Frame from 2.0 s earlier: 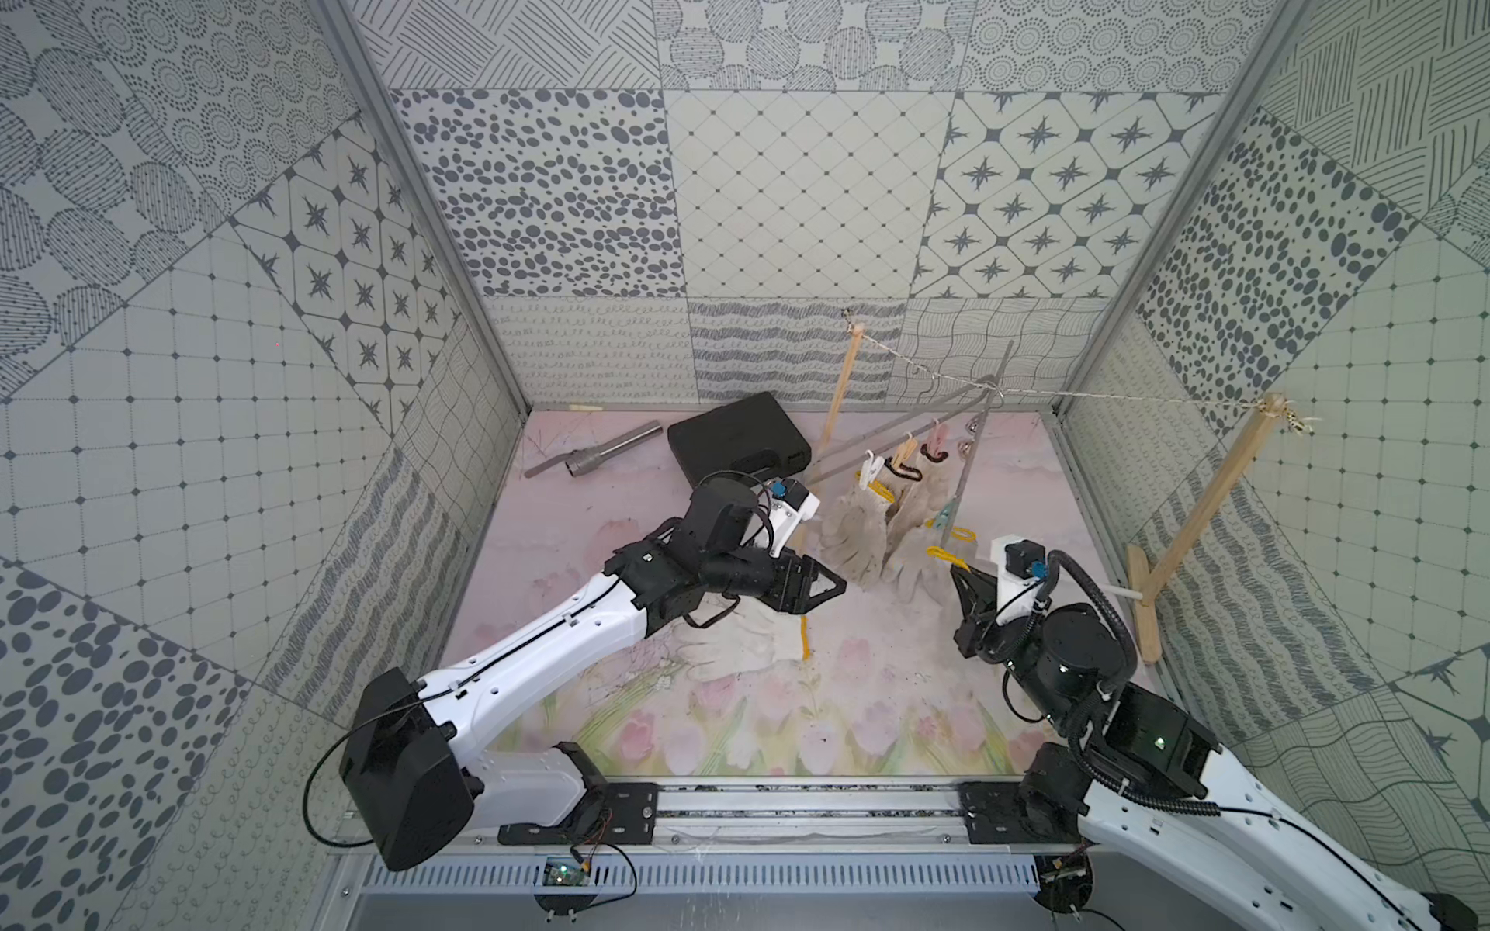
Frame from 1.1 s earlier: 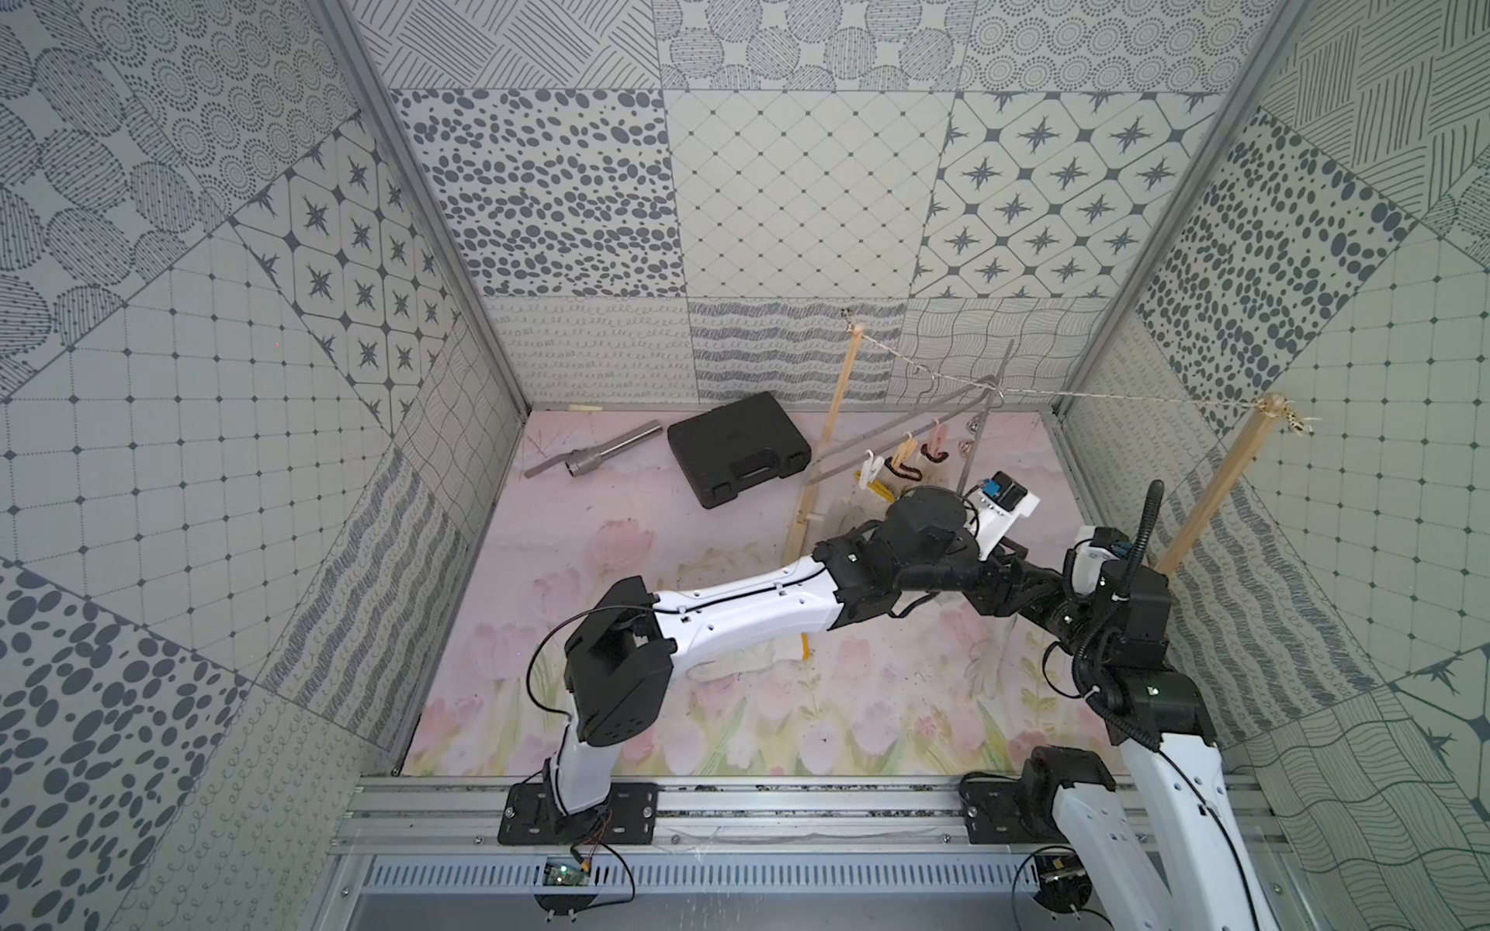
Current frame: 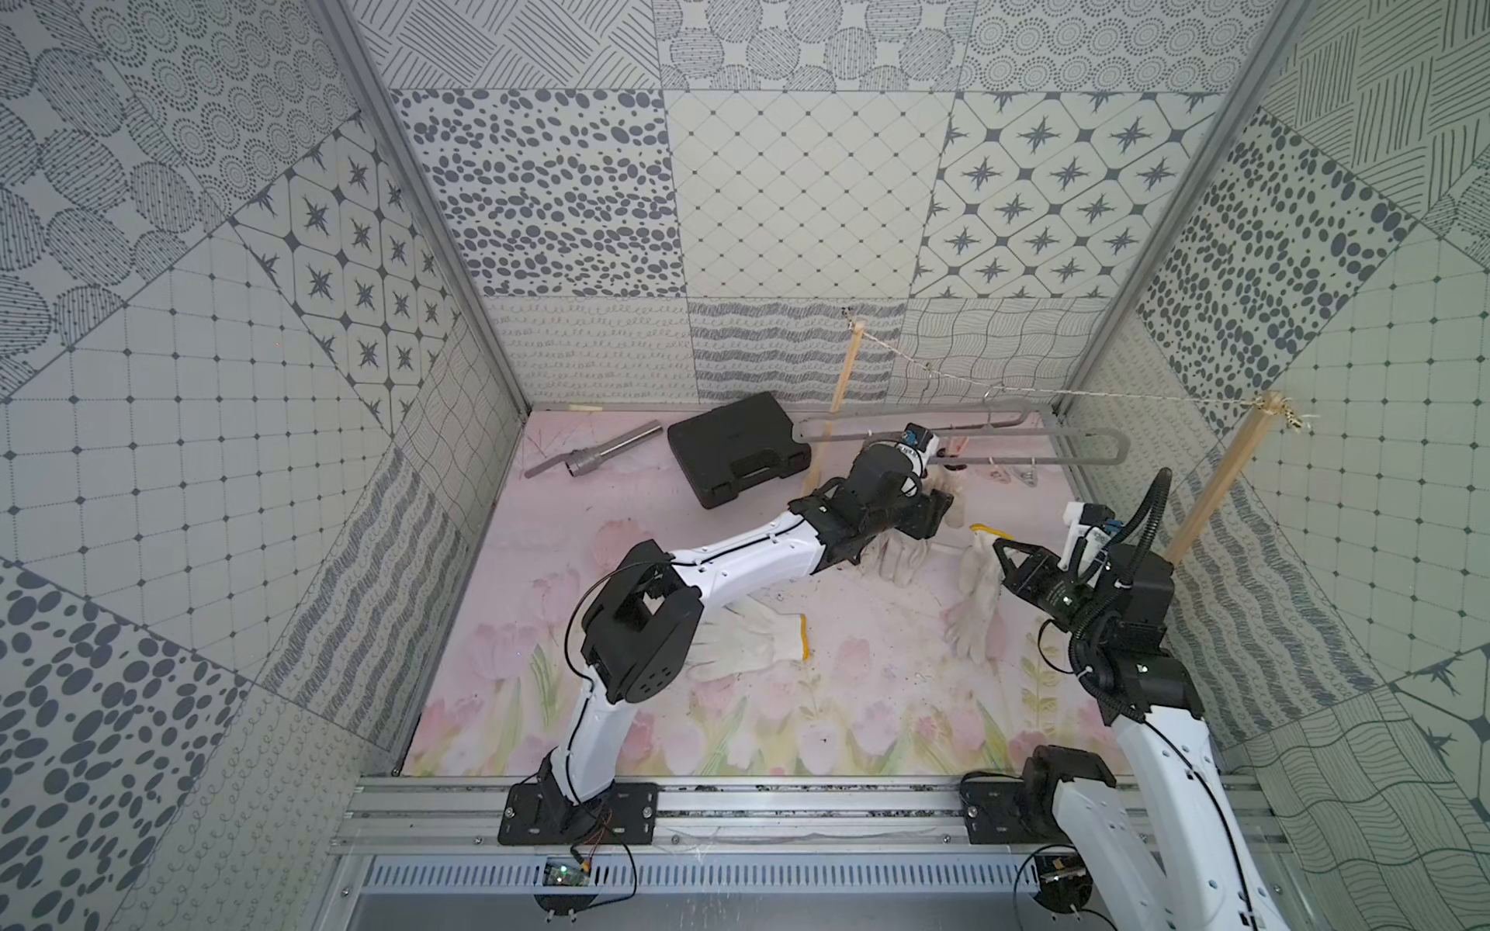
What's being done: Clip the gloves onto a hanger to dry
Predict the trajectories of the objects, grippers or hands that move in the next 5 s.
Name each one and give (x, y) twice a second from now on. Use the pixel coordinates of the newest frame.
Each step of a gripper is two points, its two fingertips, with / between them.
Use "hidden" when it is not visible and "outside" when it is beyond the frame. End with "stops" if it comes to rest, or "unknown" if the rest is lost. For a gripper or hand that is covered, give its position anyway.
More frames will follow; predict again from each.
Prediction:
soiled glove with yellow cuff: (976, 591) (994, 603) (999, 605) (995, 574) (990, 542) (985, 517) (976, 518) (969, 524) (971, 547) (978, 580) (976, 596)
left gripper: (952, 496)/(943, 505) (959, 503)/(950, 510) (971, 500)/(961, 507) (963, 500)/(954, 508) (956, 500)/(946, 509) (951, 499)/(942, 509) (958, 493)/(949, 503) (966, 489)/(956, 499) (976, 493)/(964, 502) (972, 531)/(964, 538) (909, 551)/(902, 560)
right gripper: (992, 545)/(999, 540) (1010, 554)/(1017, 549) (1013, 556)/(1020, 552) (1010, 526)/(1017, 522) (1008, 496)/(1015, 492) (1004, 473)/(1011, 468) (993, 477)/(1000, 471) (985, 483)/(992, 477) (989, 503)/(996, 498) (995, 532)/(1002, 527) (993, 547)/(1000, 542)

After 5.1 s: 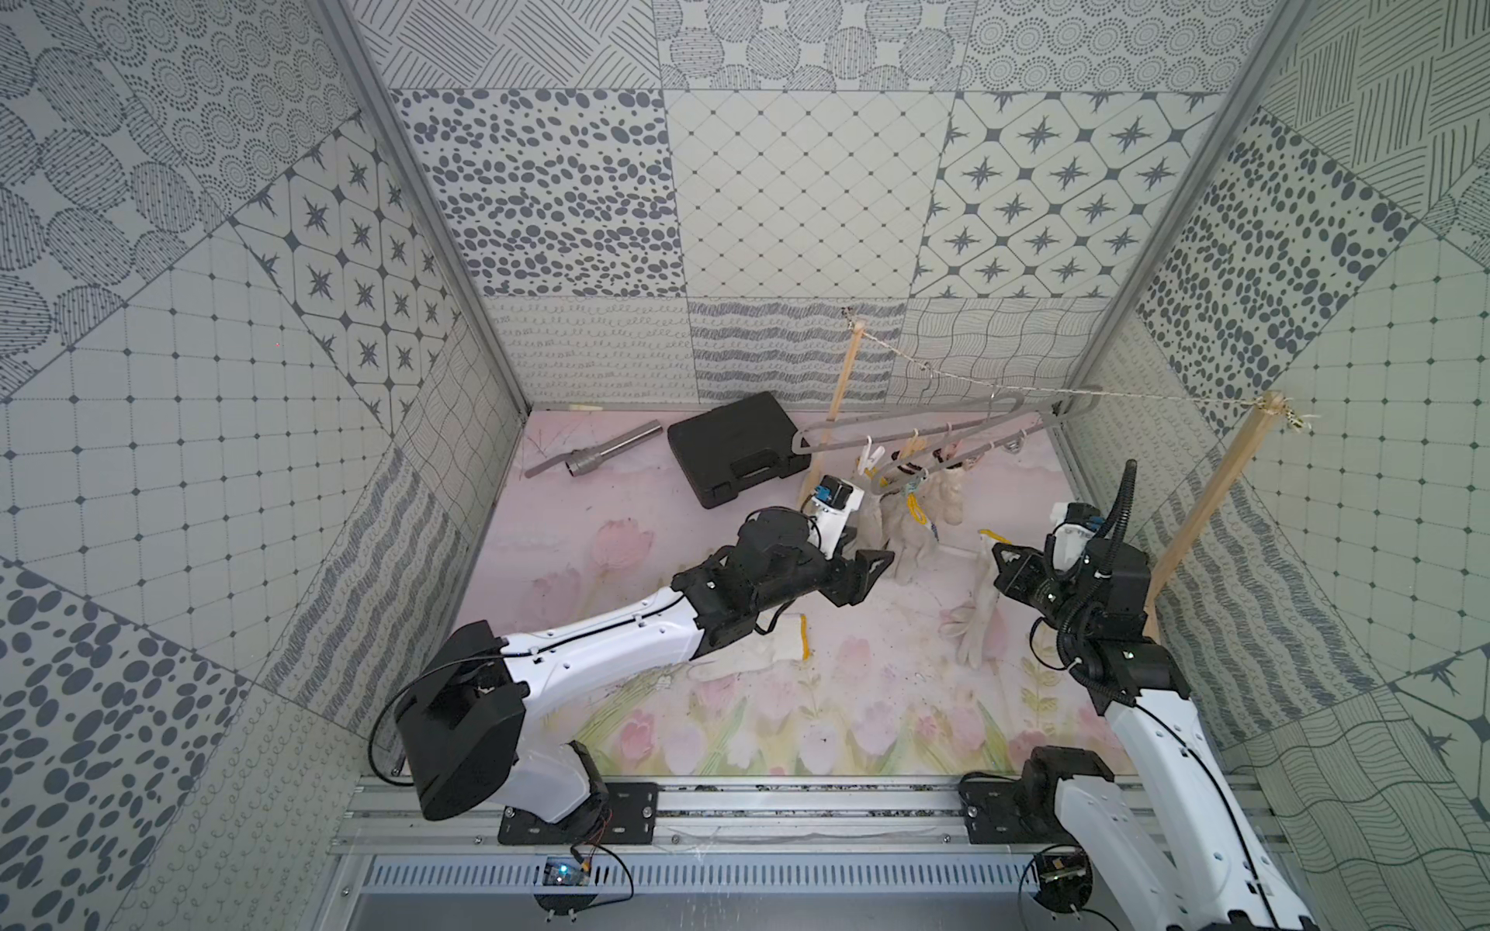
left gripper: (894, 554)/(887, 563) (875, 513)/(869, 522) (856, 472)/(851, 481) (862, 470)/(855, 479) (855, 482)/(848, 491) (914, 513)/(904, 522) (1001, 515)/(986, 523) (1031, 495)/(983, 486) (1018, 494)/(948, 476) (1005, 489)/(937, 473) (1010, 477)/(954, 463)

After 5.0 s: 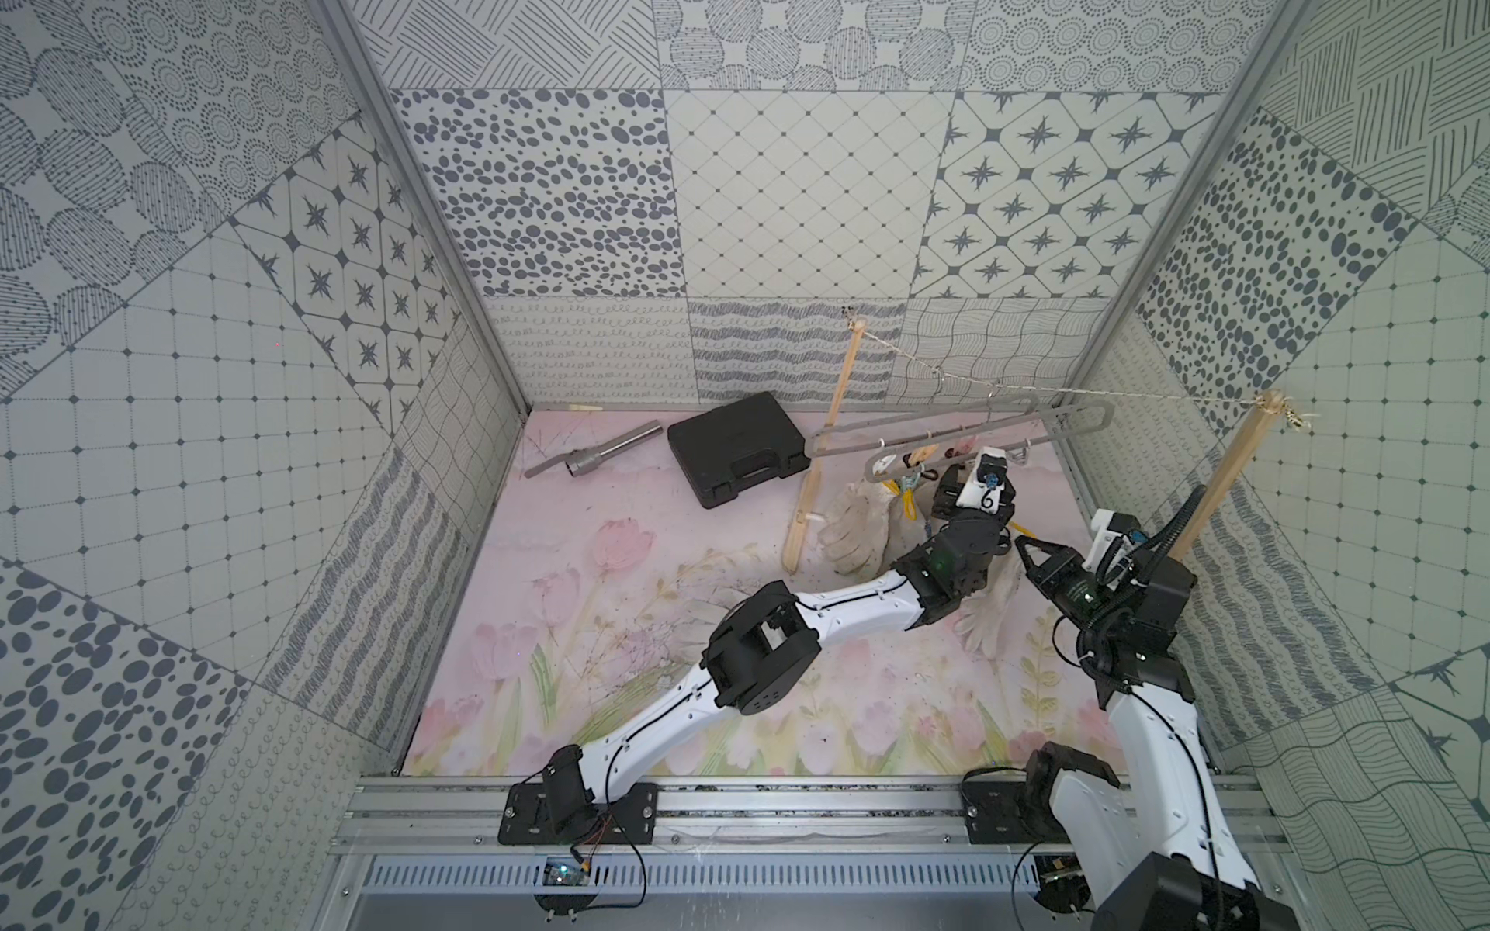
soiled glove with yellow cuff: (990, 591) (990, 592) (989, 594) (982, 595) (961, 590) (954, 589) (943, 598) (949, 594) (942, 587) (939, 577) (939, 568)
left gripper: (1010, 477)/(954, 463) (1002, 465)/(943, 451) (993, 494)/(937, 463) (977, 495)/(914, 480) (972, 482)/(924, 472) (967, 474)/(945, 467) stops
right gripper: (1013, 542)/(1020, 535) (1015, 543)/(1022, 538) (1014, 546)/(1021, 539) (1002, 548)/(1009, 543) (977, 542)/(984, 535) (972, 543)/(979, 536) (968, 553)/(975, 549) (968, 550)/(975, 546) (961, 543)/(968, 541) (961, 534)/(968, 530) (965, 527)/(972, 523)

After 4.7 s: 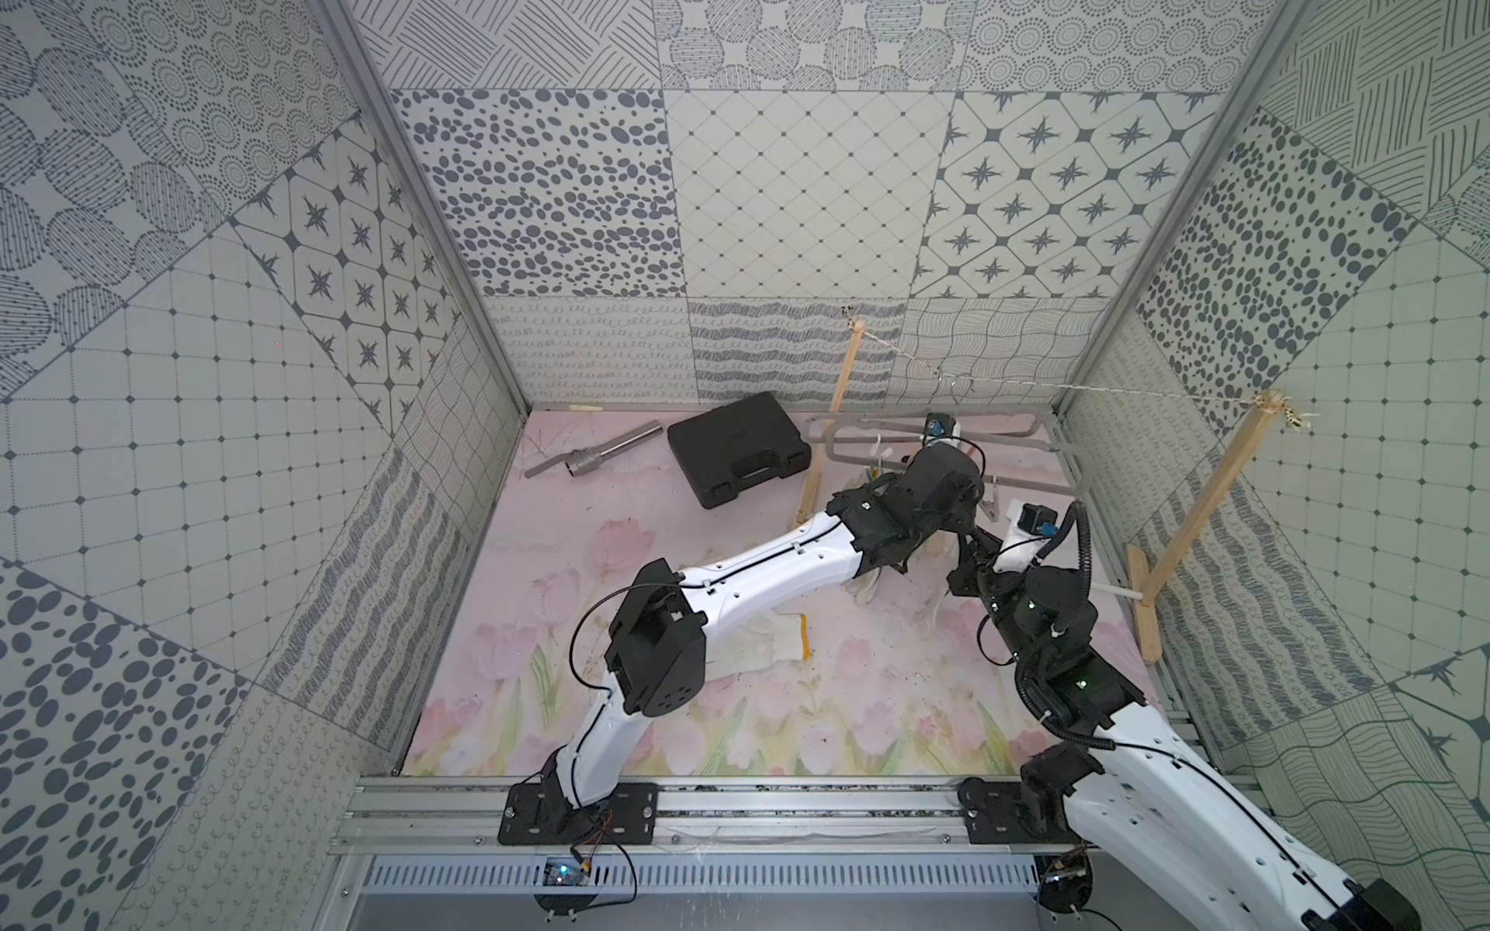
soiled glove with yellow cuff: (938, 573) (940, 565) (934, 565) (933, 575) (935, 587) (930, 584) (925, 573) (921, 569) (920, 568) (920, 567) (925, 545)

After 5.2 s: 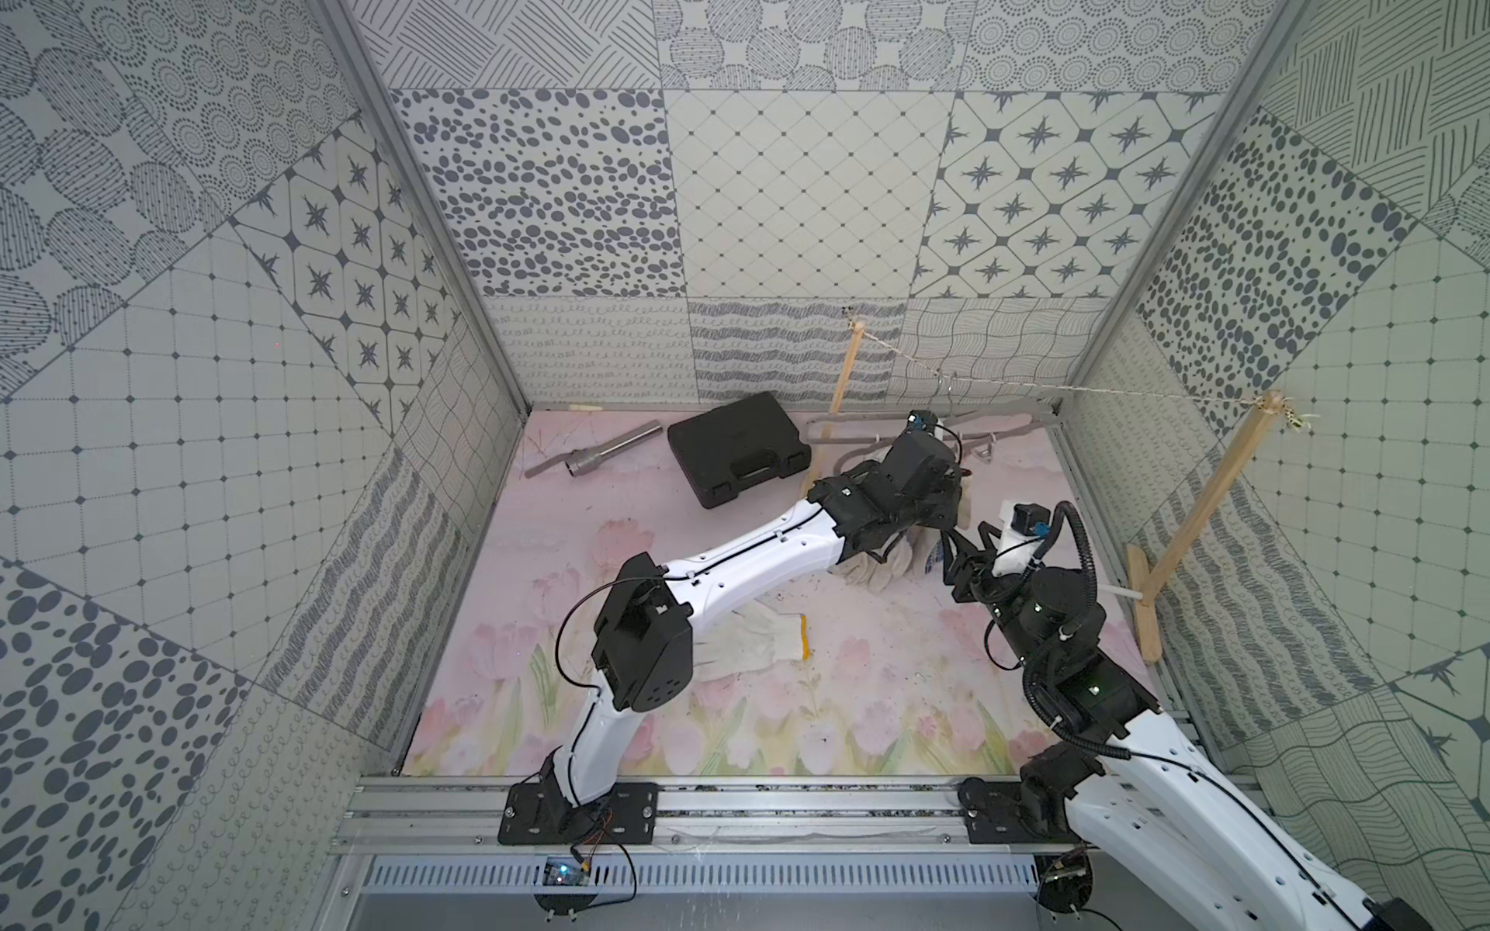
white glove with yellow cuff: (743, 638) (743, 638) (743, 638) (743, 638) (743, 638) (761, 632) (817, 621) (838, 635) (838, 674) (836, 686) (886, 605)
left gripper: (961, 470)/(927, 456) (949, 503)/(921, 488) (896, 575)/(880, 566) (826, 643)/(797, 635) (801, 653)/(787, 649) (810, 626)/(802, 625) (847, 600)/(841, 605) (854, 621)/(847, 626) (849, 664)/(844, 671) (847, 675)/(841, 683) (847, 630)/(841, 640)
right gripper: (943, 533)/(983, 524) (954, 559)/(984, 567) (928, 581)/(946, 584) (902, 586)/(916, 605) (894, 600)/(910, 623) (879, 618)/(903, 645) (878, 619)/(896, 607) (873, 631)/(887, 603) (867, 652)/(871, 618) (862, 658)/(867, 644) (900, 580)/(907, 577)

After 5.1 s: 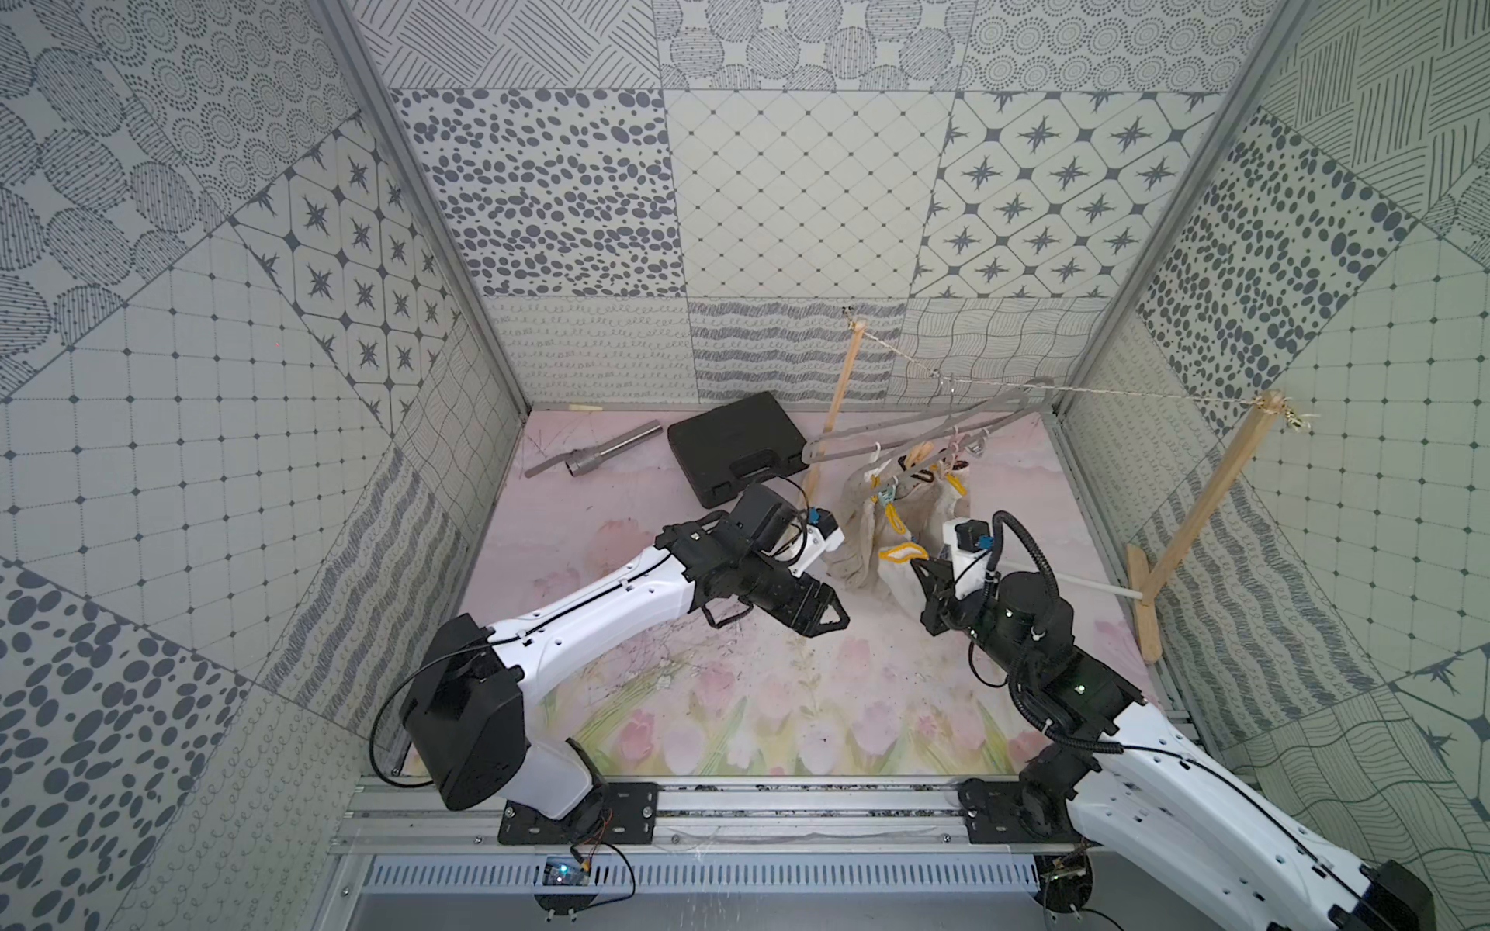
soiled glove with yellow cuff: (940, 521) (940, 521) (940, 521) (940, 521) (940, 521) (940, 521) (940, 521) (939, 519) (930, 511) (912, 504) (894, 500)
white glove with yellow cuff: (899, 584) (971, 571) (1017, 566) (1010, 556) (1010, 559) (997, 561) (987, 563) stops
grey clip hanger: (927, 435) (927, 435) (927, 435) (927, 435) (927, 435) (927, 435) (927, 435) (931, 431) (924, 420) (901, 415) (875, 414)
left gripper: (847, 619)/(841, 628) (930, 549)/(916, 559) (1008, 484)/(990, 491) (1017, 463)/(994, 468) (983, 491)/(961, 484) (920, 491)/(901, 488) (868, 498)/(852, 493) (863, 503)/(845, 494) (856, 495)/(838, 486) (828, 490)/(817, 484) (796, 486)/(787, 479)
right gripper: (910, 561)/(917, 559) (991, 537)/(998, 535) (1036, 535)/(1043, 533) (1031, 524)/(1038, 519) (1031, 526)/(1038, 521) (1018, 529)/(1025, 523) (1008, 531)/(1015, 524) stops

